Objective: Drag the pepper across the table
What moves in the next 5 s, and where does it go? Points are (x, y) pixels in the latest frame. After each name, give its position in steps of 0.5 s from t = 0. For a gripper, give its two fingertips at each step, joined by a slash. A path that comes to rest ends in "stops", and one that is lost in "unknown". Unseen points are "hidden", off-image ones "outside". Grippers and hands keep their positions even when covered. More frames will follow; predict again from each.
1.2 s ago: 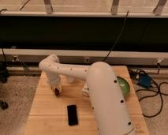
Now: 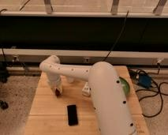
dark red pepper: (57, 93) (58, 93) (58, 93) (59, 94) (59, 94) (60, 94) (61, 94) (61, 95) (61, 95) (62, 95) (62, 96)
robot's right gripper: (58, 95)/(57, 95) (58, 95)/(57, 95) (58, 95)/(57, 95) (59, 96)/(58, 96) (59, 96)/(58, 96) (60, 96)/(59, 96) (61, 96)/(60, 96) (61, 97)/(60, 96) (62, 97)/(61, 97) stops

